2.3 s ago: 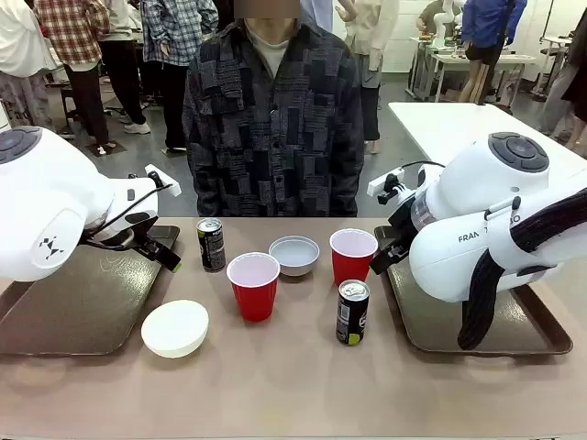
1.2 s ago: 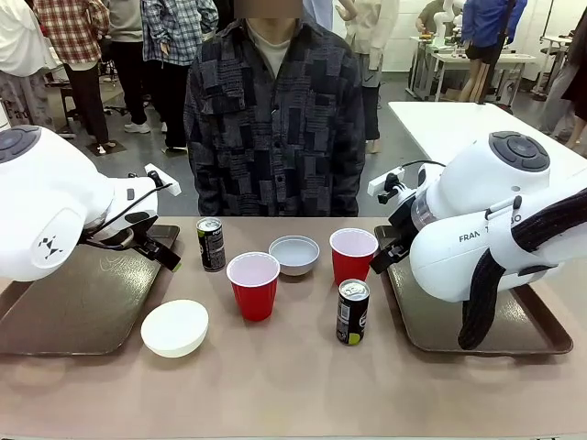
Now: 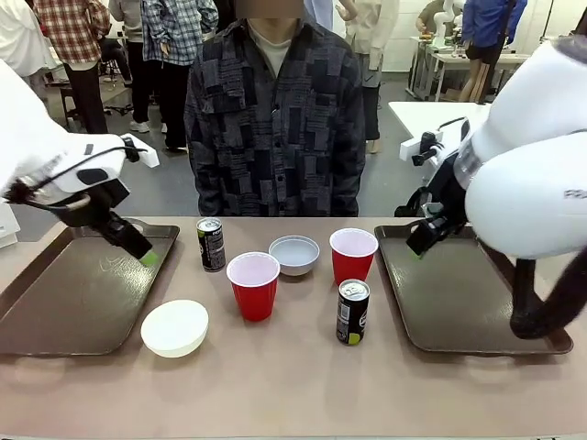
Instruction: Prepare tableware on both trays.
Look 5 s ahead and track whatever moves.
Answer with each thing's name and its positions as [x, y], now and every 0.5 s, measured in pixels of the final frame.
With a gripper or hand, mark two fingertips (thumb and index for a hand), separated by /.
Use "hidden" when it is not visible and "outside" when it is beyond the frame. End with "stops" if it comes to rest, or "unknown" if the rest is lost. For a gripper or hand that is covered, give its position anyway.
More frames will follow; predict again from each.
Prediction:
red plastic cup: [353, 257] [353, 257] [353, 257] [353, 257] [353, 257] [353, 257] [353, 257] [353, 257] [343, 235] [318, 183] [303, 143]
hand on the right: outside outside outside outside outside outside [334, 215]/[339, 222] [338, 221]/[357, 230] [335, 212]/[357, 223] [314, 173]/[312, 188] [303, 144]/[284, 162]
robot's left gripper: [153, 262]/[123, 241] [115, 258]/[82, 236] [119, 255]/[86, 237] [64, 189]/[46, 209] [5, 186]/outside outside outside outside outside outside [16, 219]/outside
robot's right gripper: [449, 231]/[412, 253] [490, 255]/[449, 280] [490, 259]/[448, 281] [538, 258]/[510, 241] outside outside [584, 262]/[576, 220] stops

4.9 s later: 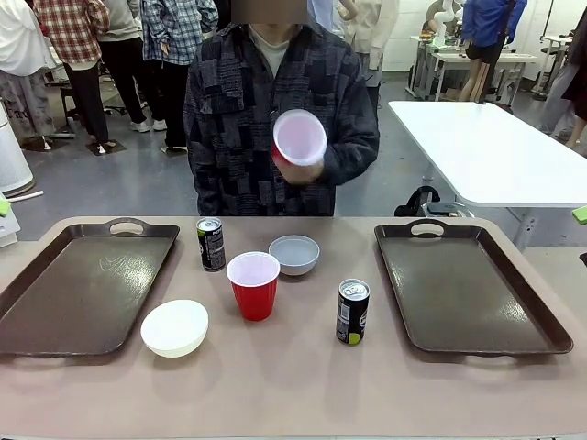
red plastic cup: [298, 140] [324, 153] [351, 165] [388, 189] [429, 217] [470, 244] stops
white bowl: [174, 328] [174, 328] [174, 328] [174, 328] [174, 328] [174, 328] [178, 322] [168, 306] [129, 275] [77, 237] [56, 219]
black soda can: [211, 245] [211, 245] [211, 245] [211, 245] [211, 245] [211, 245] [211, 245] [211, 245] [211, 245] [211, 245] [203, 235]
hand on the left: outside outside outside outside outside outside outside outside [218, 208]/[200, 217] [222, 215]/[200, 225] [219, 236]/[201, 242]
hand on the right: [298, 142]/[276, 160] [323, 150]/[318, 170] [348, 158]/[359, 179] outside outside outside outside outside outside outside outside
robot's left gripper: [8, 213]/outside [81, 245]/[36, 248] [150, 291]/[107, 282] [168, 310]/[128, 300] [169, 321]/[142, 314] [161, 316]/[153, 314] [159, 312]/[158, 312] [155, 309]/[153, 309] [109, 267]/[108, 266] [46, 235]/[45, 235] [29, 217]/[28, 217]

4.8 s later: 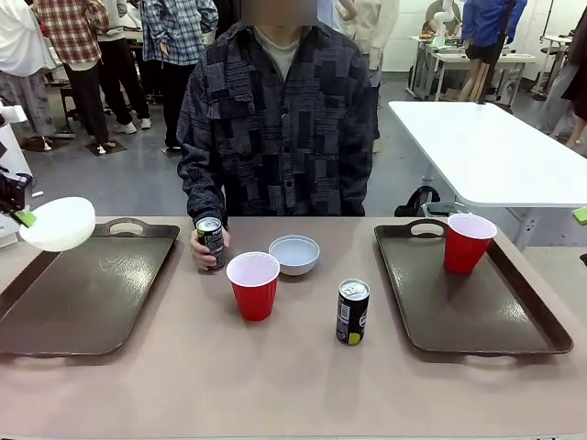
white bowl: [57, 224] [55, 212] [18, 262] [8, 263] [38, 273] [81, 286] [92, 292] stops
black soda can: [211, 245] [190, 221] [98, 221] [88, 241] stops
hand on the left: [227, 244]/[209, 251] [207, 224]/[190, 228] [113, 225]/[88, 225] [97, 227]/[79, 227] [91, 201]/[83, 197] outside outside outside outside outside outside
robot's left gripper: [32, 223]/[30, 223] [28, 213]/[26, 213] outside outside [9, 266]/[8, 266] [57, 286]/[56, 286] [76, 288]/[57, 287] [80, 291]/[51, 289] [66, 290]/[22, 286] [58, 289]/[11, 286] [60, 289]/[13, 286]

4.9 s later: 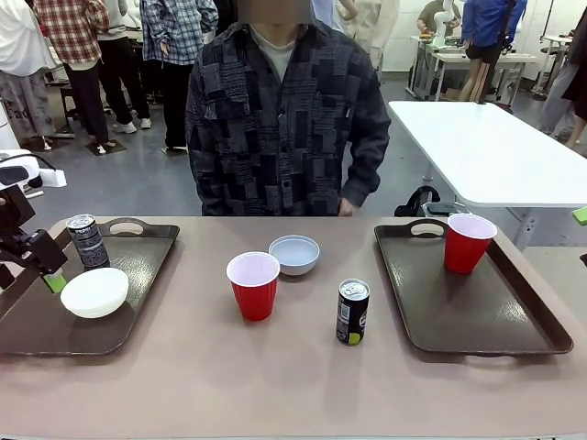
black soda can: [352, 313] [352, 313] [352, 313] [345, 291] [309, 181] [280, 80] [275, 62] [277, 106] [358, 209] [413, 257] [430, 269]
hand on the right: [340, 216]/[347, 222] [328, 223]/[338, 233] [330, 270]/[353, 279] [329, 285]/[353, 294] [312, 174]/[299, 182] [295, 74]/[260, 81] [289, 56]/[256, 64] [291, 99]/[263, 98] [350, 202]/[354, 203] [396, 260]/[423, 263] [378, 251]/[401, 255]
robot's left gripper: [59, 290]/[12, 286] [61, 259]/[25, 274] [25, 199]/[19, 241] outside stops
robot's right gripper: [585, 263]/[576, 221] [561, 248]/[531, 216] [515, 236]/[466, 215] [531, 242]/[480, 222] [522, 245]/[471, 229] [449, 244]/[400, 240] [398, 236]/[355, 240] [389, 230]/[347, 233] [443, 254]/[394, 254] [485, 273]/[433, 270] [462, 263]/[411, 261]

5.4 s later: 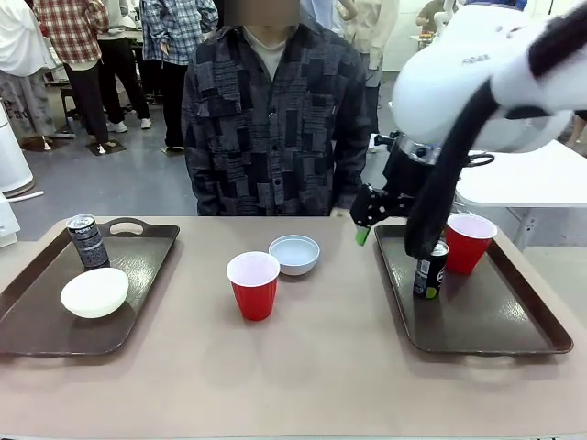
red plastic cup: [253, 286] [253, 286] [253, 286] [253, 286] [253, 286] [253, 286] [253, 286] [254, 272] [259, 200] [265, 128] [270, 83]
light blue bowl: [293, 255] [293, 255] [293, 255] [293, 255] [293, 255] [293, 255] [293, 255] [294, 255] [296, 255] [299, 256] [311, 259]
hand on the left: outside outside outside outside outside [231, 205]/[221, 221] [248, 240]/[224, 267] [266, 256]/[235, 282] [274, 198]/[238, 209] [283, 139]/[242, 136] [290, 103]/[245, 91]
robot's right gripper: [407, 245]/[361, 242] [405, 243]/[359, 240] [367, 245]/[325, 244] [343, 237]/[303, 235] [343, 232]/[303, 230] [343, 242]/[304, 240] [326, 256]/[315, 256] [322, 255]/[320, 255] [320, 253]/[318, 253] [320, 253]/[318, 253] [338, 249]/[336, 249]

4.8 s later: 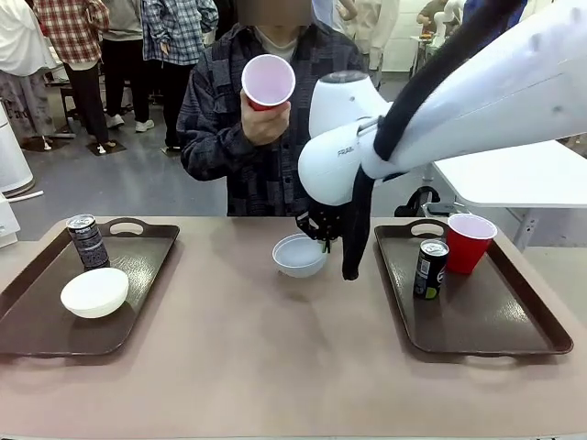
red plastic cup: [268, 84] [265, 92] [220, 152] [133, 220] [131, 230] [128, 239] stops
light blue bowl: [300, 256] [324, 265] [338, 275] [377, 275] [439, 281] [501, 287] [498, 290] [494, 293] [492, 296] [495, 300] [495, 301]
hand on the left: [288, 104]/[244, 93] [283, 109]/[248, 104] [232, 153]/[226, 177] [160, 214]/[114, 229] outside outside outside outside outside outside outside
robot's right gripper: [326, 250]/[324, 250] [355, 260]/[353, 261] [362, 268]/[360, 268] [415, 272]/[413, 272] [513, 290]/[511, 290] [532, 277]/[530, 277] [529, 281]/[527, 282] [528, 288]/[526, 289] [519, 290]/[511, 291] [521, 288]/[501, 289] [556, 278]/[510, 282]

